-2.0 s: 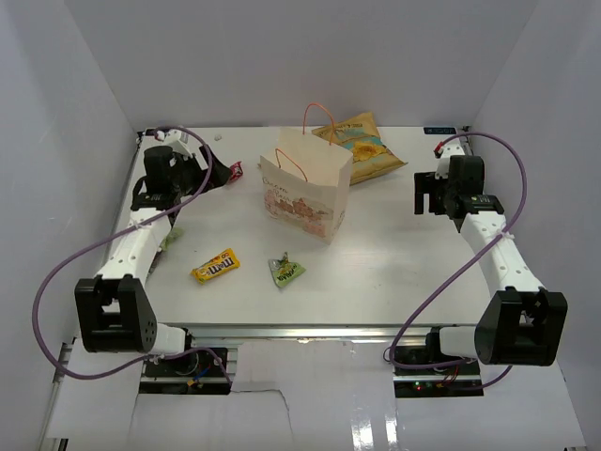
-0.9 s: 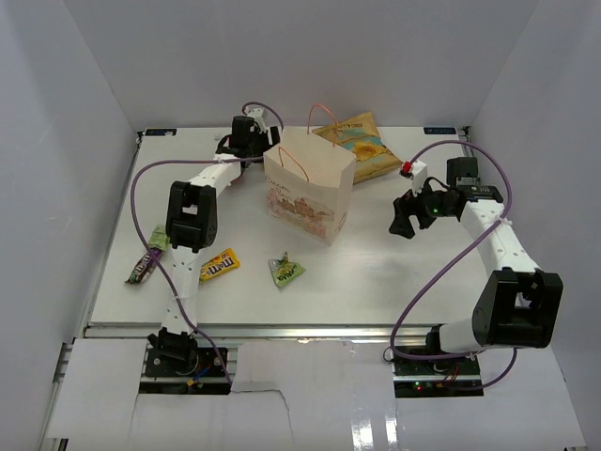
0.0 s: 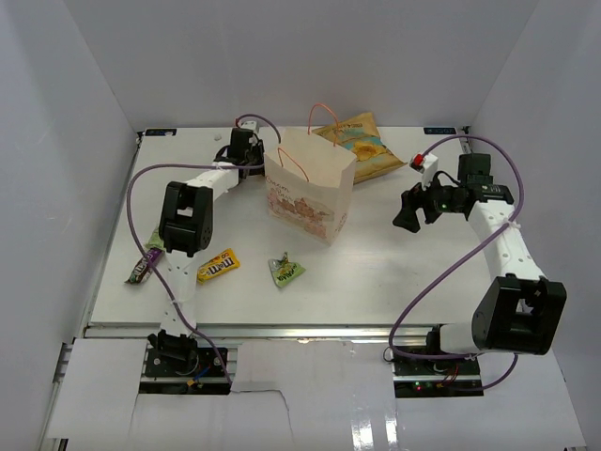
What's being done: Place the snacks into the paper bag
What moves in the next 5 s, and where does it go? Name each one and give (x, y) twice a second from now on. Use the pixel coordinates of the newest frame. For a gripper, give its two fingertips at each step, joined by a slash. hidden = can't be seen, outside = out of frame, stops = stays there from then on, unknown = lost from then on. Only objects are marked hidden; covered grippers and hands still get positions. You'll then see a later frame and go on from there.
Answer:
yellow snack packet: hidden (255, 109) (283, 122) (304, 130) hidden hidden hidden hidden hidden hidden hidden
large kettle chips bag: (359, 150) (359, 150) (359, 150) (359, 150) (359, 150) (359, 150) (376, 160) (396, 188) (385, 205) stops
robot's left gripper: (258, 167)/(265, 166) (220, 122)/(229, 121) (272, 123)/(279, 127) (291, 131)/(303, 141) (272, 114)/(296, 126) (242, 180)/(268, 187) (250, 187)/(274, 191) (257, 194)/(279, 199) (257, 196)/(278, 202) (256, 200)/(277, 205) (260, 197)/(282, 200)
robot's right gripper: (393, 222)/(411, 205) (392, 226)/(409, 209) (390, 225)/(407, 207) (392, 215)/(410, 199) (387, 154)/(412, 151) (371, 142)/(394, 142) (389, 161)/(393, 161) (410, 204)/(416, 206) (410, 171)/(434, 175) (406, 177)/(427, 190) (399, 180)/(411, 191)

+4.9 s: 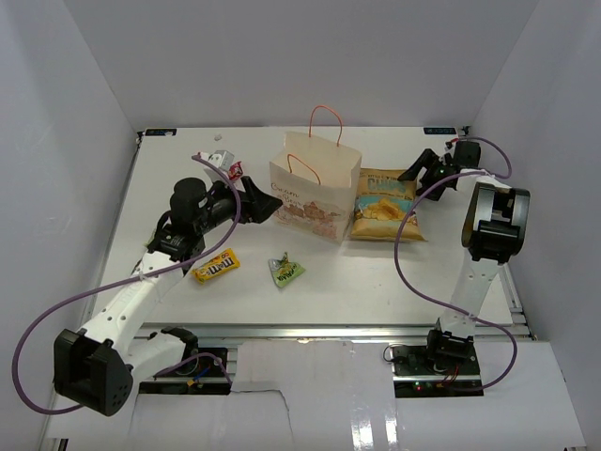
large kettle chips bag: (385, 205) (392, 206) (415, 190) (425, 142) (385, 91) (334, 89) (309, 100) (298, 109) (291, 121) (287, 130) (286, 143)
robot's left gripper: (260, 198)/(281, 201) (259, 199)/(281, 202) (254, 195)/(276, 202) (254, 189)/(276, 198) (261, 161)/(282, 167) (263, 119)/(286, 125) (265, 114)/(290, 122) (251, 119)/(279, 129) (241, 124)/(270, 133) (236, 133)/(265, 141) (232, 143)/(261, 151)
robot's right gripper: (399, 179)/(414, 192) (402, 182)/(402, 182) (416, 152)/(416, 152) (435, 110)/(436, 110) (409, 36)/(409, 36) (340, 44)/(340, 44) (314, 56)/(314, 56) (301, 67)/(302, 67) (295, 81)/(295, 81) (287, 88)/(287, 87) (283, 109)/(290, 106)

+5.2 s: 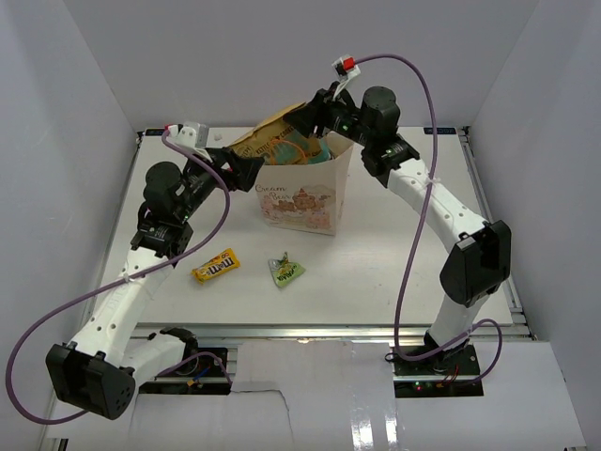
large kettle chips bag: (286, 150) (294, 177) stops
green triangular snack packet: (285, 271) (285, 271) (285, 271) (285, 270) (282, 266) (284, 220) (307, 117) (318, 130) hidden hidden hidden
robot's left gripper: (233, 149)/(261, 156) (228, 159)/(256, 164) (247, 247)/(269, 241) (274, 271)/(295, 262) (273, 270)/(285, 266) (266, 226)/(276, 226) (292, 101)/(303, 102) (310, 135)/(318, 138) (300, 138)/(323, 145) (231, 153)/(262, 155) (187, 210)/(214, 204)
robot's right gripper: (284, 115)/(293, 110) (311, 136)/(326, 107) (347, 260)/(346, 232) (351, 263)/(360, 239) (354, 263)/(365, 241) (354, 263)/(363, 240) (354, 257)/(362, 234) (359, 255)/(369, 231) (358, 259)/(365, 235) (316, 297)/(300, 268) (224, 274)/(220, 244)

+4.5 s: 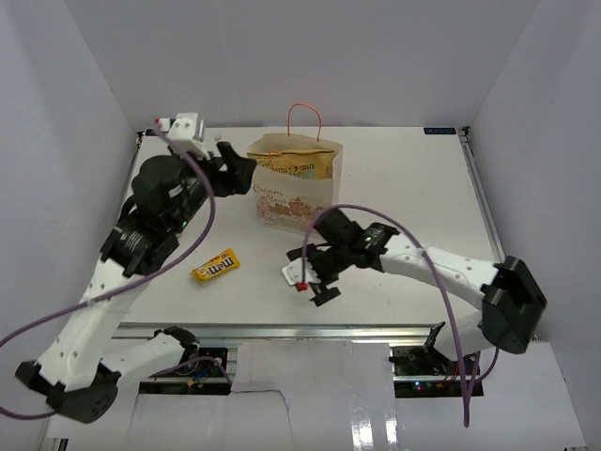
yellow M&M's packet: (215, 266) (220, 270) (225, 274) (235, 274) (291, 195) (311, 147) hidden hidden hidden hidden hidden
light green snack packet: hidden hidden hidden hidden (164, 237) (164, 237) (164, 237) (164, 237) (164, 235) (164, 229) (168, 193)
robot's left gripper: (223, 158)/(254, 159) (187, 213)/(214, 207) (188, 223)/(214, 215) (192, 222)/(218, 212) (213, 229)/(239, 219) (223, 234)/(247, 221) (190, 252)/(210, 233) (178, 261)/(182, 236) (171, 255)/(167, 233) (161, 238)/(161, 237) (172, 213)/(172, 213)
robot's right gripper: (309, 298)/(293, 269) (222, 274)/(219, 244) (215, 277)/(214, 260) (234, 274)/(234, 274) (293, 212)/(293, 211) (318, 144)/(318, 143) (307, 161)/(312, 154) (341, 161)/(349, 148) (351, 232)/(356, 216) stops

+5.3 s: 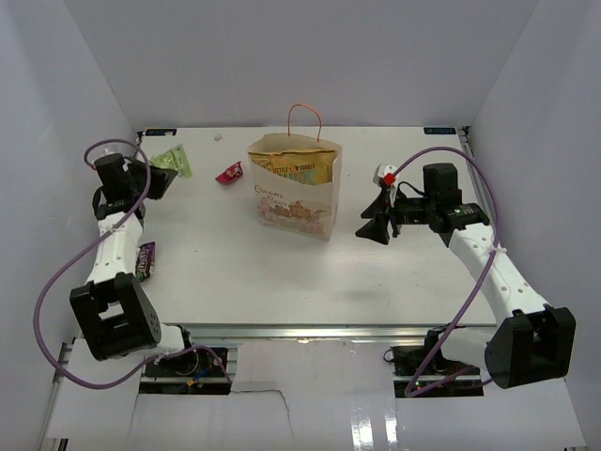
light green snack packet: (172, 162) (242, 153) (304, 147) hidden hidden hidden hidden hidden hidden hidden hidden
small red snack packet: (230, 173) (230, 173) (230, 173) (230, 173) (230, 173) (230, 173) (230, 175) (238, 146) (267, 135) (296, 151) (307, 167)
robot's left gripper: (176, 172)/(176, 172) (252, 116)/(252, 116) (295, 153)/(295, 153) (276, 137)/(294, 142) (198, 160)/(217, 148) (217, 176)/(237, 170) (232, 174)/(237, 173) (237, 167)/(242, 167) (255, 130)/(259, 132) (302, 160)/(310, 167) (227, 142)/(257, 141)

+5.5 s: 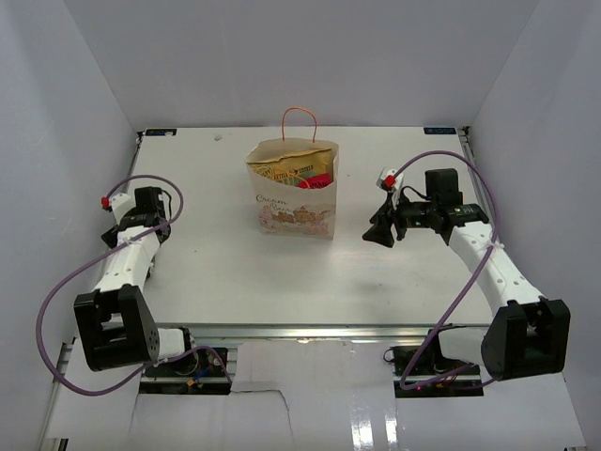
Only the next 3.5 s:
purple and brown candy packet: (145, 262) hidden (164, 249) (216, 177) (275, 141) (313, 174) (314, 182) (315, 186)
robot's left gripper: (122, 262)/(145, 245) (129, 267)/(150, 256) (149, 253)/(153, 251) (209, 168)/(211, 167) (273, 129)/(275, 130) (294, 146)/(305, 154) (220, 146)/(253, 154) (186, 202)/(219, 196)
robot's right gripper: (362, 236)/(369, 221) (363, 232)/(370, 217) (364, 233)/(371, 218) (364, 233)/(371, 218) (365, 234)/(372, 219) (366, 234)/(373, 218) (382, 208)/(406, 192) (406, 189)/(438, 182)

